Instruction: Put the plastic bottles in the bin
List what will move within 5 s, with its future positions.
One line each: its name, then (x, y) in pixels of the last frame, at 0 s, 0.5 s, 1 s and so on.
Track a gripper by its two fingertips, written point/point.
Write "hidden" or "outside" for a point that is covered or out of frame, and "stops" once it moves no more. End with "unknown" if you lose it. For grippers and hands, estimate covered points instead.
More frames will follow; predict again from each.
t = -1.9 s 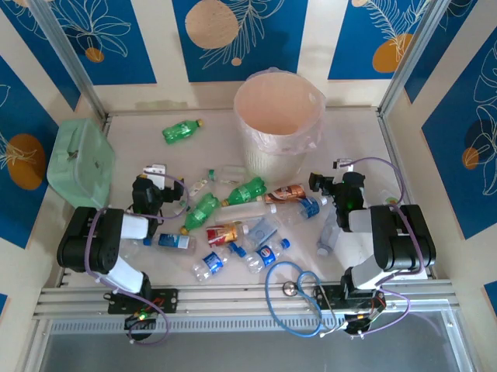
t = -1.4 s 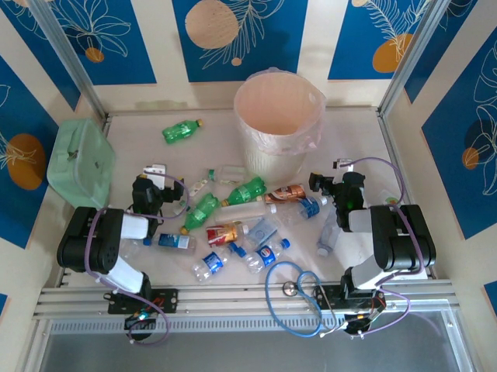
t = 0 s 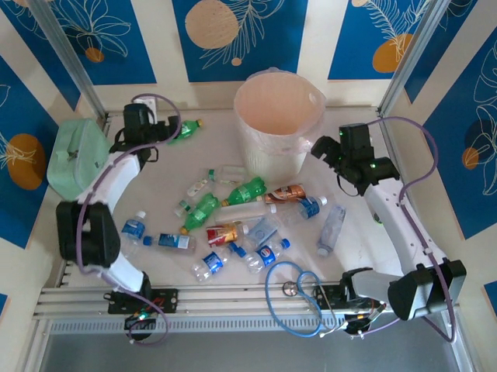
green bottle with yellow cap: (181, 131) (181, 131) (181, 131) (182, 132) (187, 133) (199, 119) (215, 82) (230, 45) (268, 90) hidden hidden
robot's left gripper: (146, 123)/(173, 120) (169, 123)/(192, 123) (168, 121)/(190, 120) (175, 125)/(195, 125) (184, 139)/(202, 141) (189, 140)/(201, 142) (175, 110)/(190, 111) (220, 62)/(236, 65) (260, 102)/(274, 104) (258, 104)/(279, 107) (224, 105)/(254, 110)
robot's right gripper: (323, 148)/(348, 165) (312, 162)/(337, 176) (303, 176)/(328, 188) (300, 177)/(325, 189) (304, 173)/(328, 186) (308, 173)/(330, 186) (316, 172)/(337, 186) (320, 180)/(340, 195) (323, 185)/(343, 201) (326, 192)/(349, 212) (328, 205)/(353, 223)

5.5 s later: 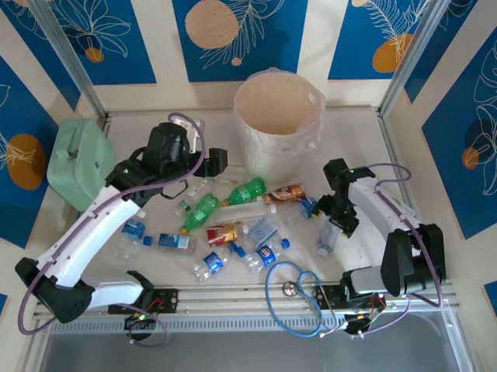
slim clear bluish bottle: (331, 229) (330, 229) (328, 229) (318, 176) (308, 124) (297, 85) (271, 135) hidden hidden hidden hidden
robot's left gripper: (197, 152)/(224, 155) (196, 164)/(223, 162) (197, 165)/(222, 161) (194, 167)/(220, 164) (191, 169)/(216, 165) (182, 173)/(208, 168) (152, 189)/(183, 181) (128, 209)/(156, 204) (130, 207)/(150, 204) (136, 212)/(152, 210) (133, 213)/(148, 213)
robot's right gripper: (321, 219)/(343, 232) (318, 229)/(337, 241) (321, 231)/(333, 239) (326, 191)/(338, 201) (313, 110)/(325, 119) (285, 86)/(300, 97) (277, 82)/(297, 95) (268, 132)/(289, 139) (269, 174)/(289, 180) (270, 174)/(290, 180) (279, 173)/(298, 181)

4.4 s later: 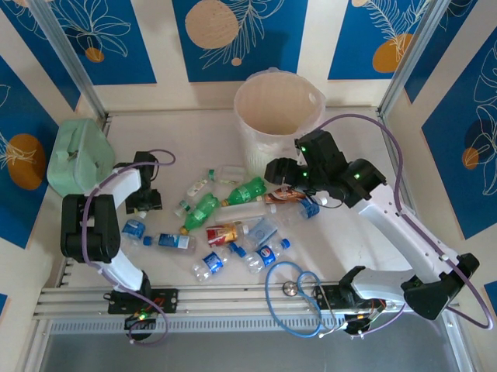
blue-label bottle with white cap: (131, 236) (131, 236) (130, 236) (132, 235) (130, 227) (142, 171) (213, 119) (260, 90) (269, 95) hidden hidden
robot's left gripper: (136, 212)/(153, 210) (133, 213)/(149, 211) (131, 215)/(145, 215) (134, 216)/(142, 216) (132, 206)/(141, 206) (143, 137)/(152, 134) (202, 69)/(209, 64) (257, 63)/(263, 58) (256, 75)/(269, 66) (246, 68)/(267, 63) (200, 161)/(223, 161)
robot's right gripper: (269, 174)/(289, 180) (278, 173)/(297, 181) (284, 175)/(303, 183) (288, 176)/(306, 184) (289, 175)/(307, 184) (290, 173)/(308, 182) (298, 177)/(315, 187) (311, 189)/(328, 200) (313, 193)/(331, 205) (313, 204)/(332, 220) (302, 202)/(319, 217)

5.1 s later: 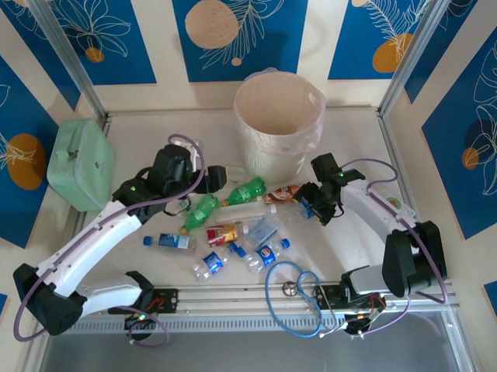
blue-label bottle with white cap: (302, 211) (303, 212) (305, 212) (310, 176) (314, 140) (318, 104) (291, 122) (286, 135) stops
robot's left gripper: (200, 173)/(223, 172) (205, 178)/(226, 177) (205, 179)/(225, 176) (203, 178)/(224, 176) (203, 178)/(224, 176) (201, 178)/(221, 175) (192, 183)/(215, 179) (171, 192)/(197, 187) (150, 236)/(172, 219) (157, 245)/(175, 226) (162, 246)/(177, 228)
robot's right gripper: (299, 202)/(317, 218) (296, 205)/(313, 220) (297, 208)/(311, 220) (305, 207)/(317, 219) (329, 152)/(341, 166) (310, 97)/(323, 109) (293, 90)/(310, 105) (288, 94)/(307, 108) (280, 153)/(302, 158) (277, 182)/(299, 186) (280, 183)/(301, 187)

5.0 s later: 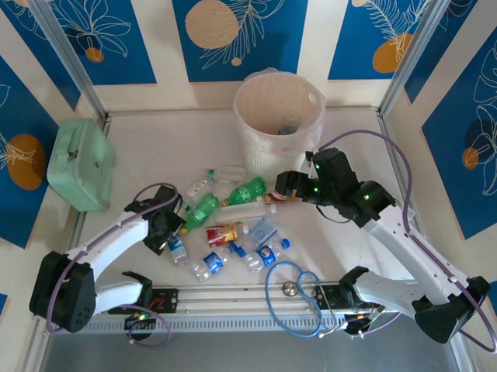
slim blue-label bottle with blue cap: (175, 246) (178, 243) (175, 203) (198, 172) (232, 146) (265, 123) (268, 135) stops
robot's left gripper: (162, 246)/(177, 228) (166, 243)/(177, 230) (161, 216)/(172, 204) (184, 130)/(196, 119) (232, 77)/(243, 67) (250, 88)/(266, 76) (236, 96)/(258, 88) (198, 171)/(221, 172) (221, 209)/(241, 216) (250, 239)/(263, 258) (250, 251)/(260, 271)
robot's right gripper: (280, 183)/(301, 187) (283, 184)/(304, 189) (293, 181)/(313, 188) (298, 182)/(317, 191) (300, 189)/(318, 198) (298, 196)/(317, 205) (289, 209)/(310, 218) (285, 237)/(303, 247) (285, 232)/(300, 244) (305, 222)/(318, 238) (304, 223)/(318, 239)

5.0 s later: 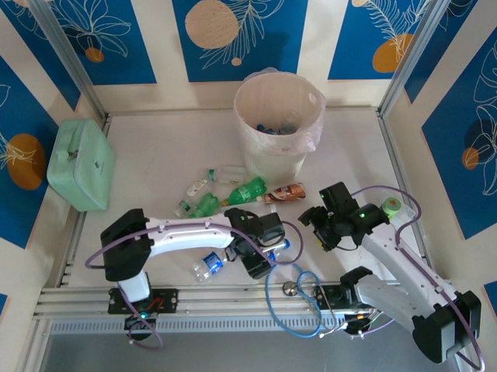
clear Pepsi bottle with blue cap: (266, 256) (267, 257) (267, 257) (278, 214) (287, 180) hidden hidden hidden hidden hidden hidden
clear bottle with pale blue label: (259, 236) (259, 236) (259, 236) (266, 233) (272, 232) (272, 232) (272, 232) (272, 232) (272, 232) (272, 233) (274, 236)
robot's left gripper: (250, 251)/(260, 271) (252, 253)/(261, 270) (253, 255)/(260, 269) (259, 239)/(266, 252) (272, 154)/(286, 166) (269, 104)/(284, 110) (265, 102)/(288, 109) (229, 129)/(254, 137) (196, 191)/(221, 198) (193, 207)/(218, 213) (196, 214)/(219, 220)
robot's right gripper: (304, 223)/(318, 239) (306, 221)/(320, 238) (309, 220)/(323, 238) (317, 216)/(330, 234) (320, 216)/(333, 234) (316, 217)/(329, 235) (312, 219)/(326, 236) (290, 226)/(307, 241) (277, 220)/(295, 235) (275, 221)/(290, 234) (277, 225)/(290, 236)

